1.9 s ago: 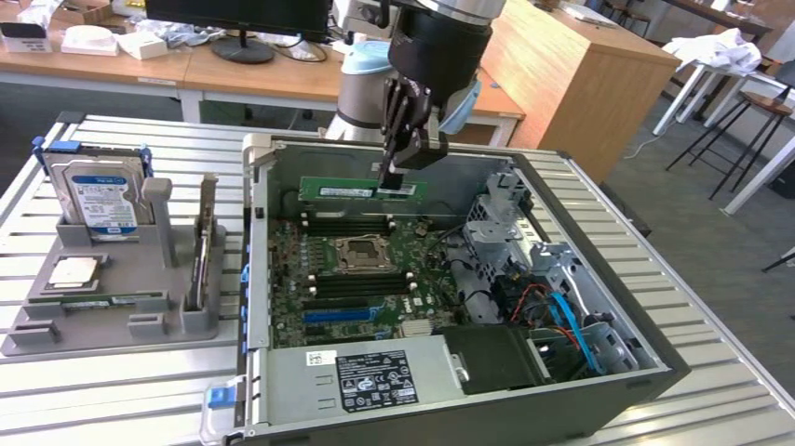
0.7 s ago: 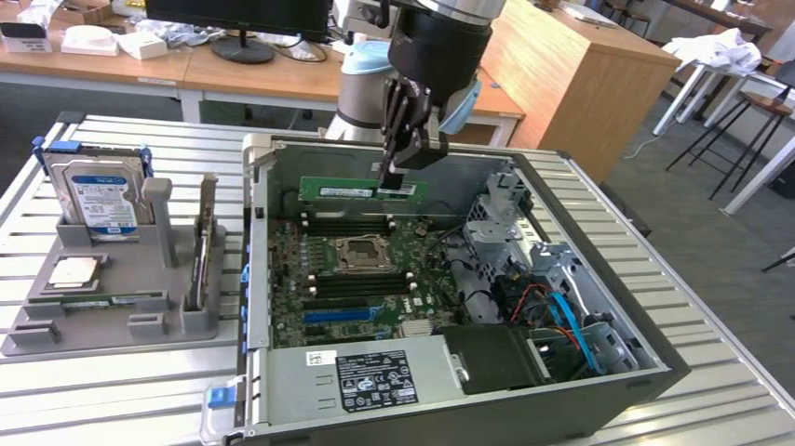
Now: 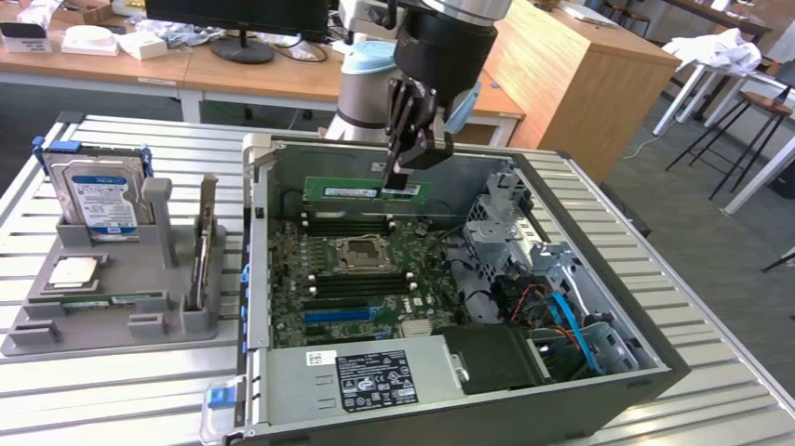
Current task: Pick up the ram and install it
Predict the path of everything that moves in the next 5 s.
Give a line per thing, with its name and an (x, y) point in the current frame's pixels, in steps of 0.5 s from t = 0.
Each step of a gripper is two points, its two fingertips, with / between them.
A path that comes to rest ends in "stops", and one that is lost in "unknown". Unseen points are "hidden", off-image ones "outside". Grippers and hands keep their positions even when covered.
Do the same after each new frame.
green RAM stick: (368, 191) (372, 191) (377, 191) (381, 191) (383, 191) (383, 190) (383, 186) (382, 182) (380, 178) stops
gripper: (390, 185)/(391, 186) (395, 185)/(395, 186) (400, 185)/(400, 186) (404, 185)/(405, 186) (407, 186)/(407, 186) (407, 185)/(407, 186) (405, 181)/(405, 182) (403, 177)/(404, 178) (402, 174)/(402, 175) (401, 172)/(401, 172) (399, 167)/(399, 168)

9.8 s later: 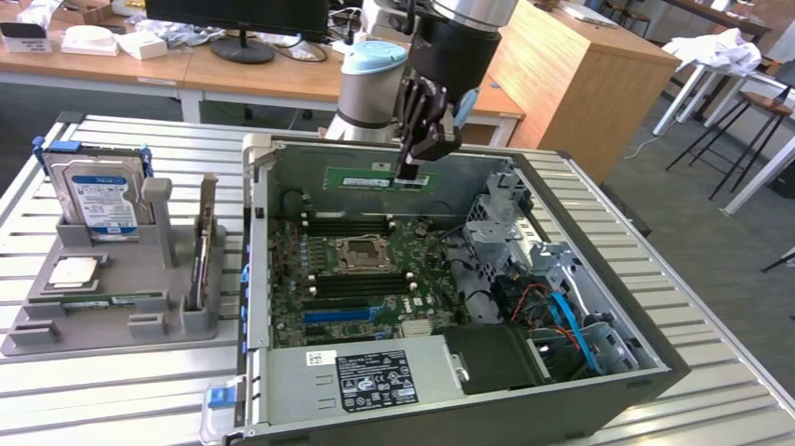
green RAM stick: (380, 181) (379, 184) (378, 187) (377, 192) (377, 195) (376, 198) (375, 201) (375, 203) (375, 206) stops
gripper: (402, 175)/(403, 176) (401, 179)/(402, 179) (400, 182)/(401, 183) (399, 186)/(400, 187) (398, 189)/(399, 190) (398, 192)/(398, 193) (397, 195)/(397, 196) (396, 198)/(396, 198) (396, 200)/(396, 200) stops

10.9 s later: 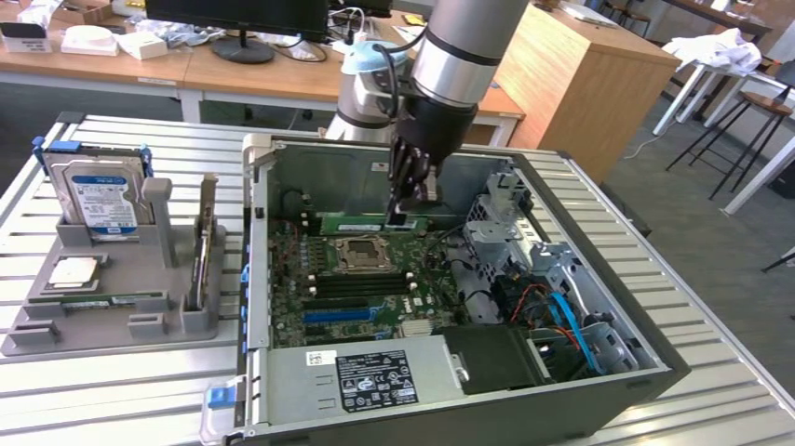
green RAM stick: (374, 225) (373, 228) (373, 231) (373, 234) (373, 237) (372, 239) (371, 242) (374, 242) (377, 242) stops
gripper: (393, 220)/(393, 221) (392, 223)/(392, 224) (391, 226)/(391, 226) (390, 228)/(391, 229) (390, 231)/(390, 231) (389, 233)/(389, 234) (388, 236)/(388, 237) (388, 236)/(388, 237) (392, 236)/(393, 237) stops

